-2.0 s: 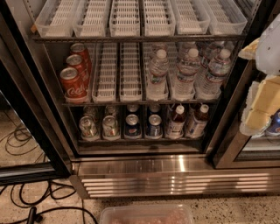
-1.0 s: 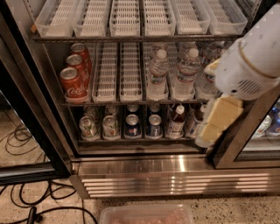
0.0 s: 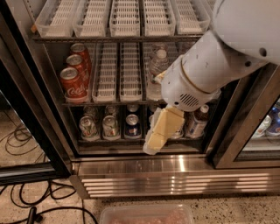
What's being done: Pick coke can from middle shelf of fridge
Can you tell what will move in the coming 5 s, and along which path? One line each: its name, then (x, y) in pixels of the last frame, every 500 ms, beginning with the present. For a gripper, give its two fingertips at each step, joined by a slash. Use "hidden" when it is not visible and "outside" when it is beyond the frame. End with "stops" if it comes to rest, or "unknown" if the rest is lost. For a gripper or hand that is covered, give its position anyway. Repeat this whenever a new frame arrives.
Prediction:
robot gripper: (148, 152)/(155, 79) (126, 158)/(143, 90) (103, 165)/(131, 100) (87, 163)/(123, 103) (84, 147)/(124, 92) (81, 145)/(124, 91) (70, 153)/(111, 99) (60, 140)/(106, 91) (51, 126)/(101, 82) (51, 121)/(102, 79) (50, 115)/(103, 76)

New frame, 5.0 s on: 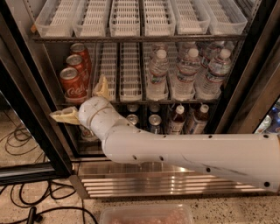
robot gripper: (50, 115)/(103, 76) (46, 107)/(89, 78) (48, 98)/(81, 79) (45, 99)/(82, 79) (45, 99)/(85, 78) (47, 99)/(87, 77) (49, 99)/(88, 76) (62, 91)/(96, 75) (61, 95)/(108, 73) (58, 96)/(98, 78) (55, 98)/(89, 82)

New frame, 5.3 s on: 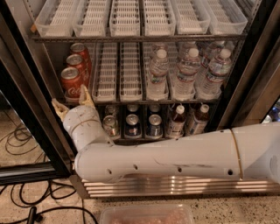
red coke can: (74, 84) (74, 84) (74, 84) (74, 84) (73, 84) (73, 84) (72, 85) (71, 86) (70, 87) (74, 96) (78, 104)
red coke can: (78, 71) (78, 71) (78, 71) (78, 71) (78, 71) (78, 71) (78, 71) (78, 72) (77, 73) (76, 77) (75, 81)
red coke can: (81, 59) (81, 59) (81, 59) (81, 59) (81, 59) (81, 59) (81, 60) (81, 60) (80, 61) (80, 64) (79, 68)
robot gripper: (53, 100)/(83, 85) (54, 96)/(85, 82) (55, 93)/(87, 79) (58, 90)/(87, 78) (61, 88)/(85, 78) (60, 88)/(85, 78) (59, 88)/(84, 78) (57, 89)/(83, 78) (55, 89)/(81, 77) (58, 99)/(86, 86) (62, 109)/(91, 94)

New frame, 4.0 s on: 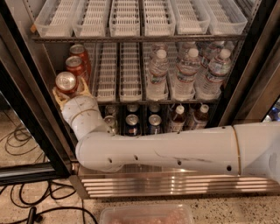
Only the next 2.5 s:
red coke can: (70, 87) (74, 96) (78, 104) (82, 112) (89, 111) (95, 108)
red coke can: (77, 73) (76, 77) (75, 81) (74, 84) stops
red coke can: (80, 61) (80, 64) (79, 68) (79, 70) stops
robot gripper: (55, 89)/(81, 77) (58, 99)/(86, 86) (62, 109)/(91, 94) (65, 119)/(95, 102) (73, 119)/(101, 101) (79, 115)/(107, 98)

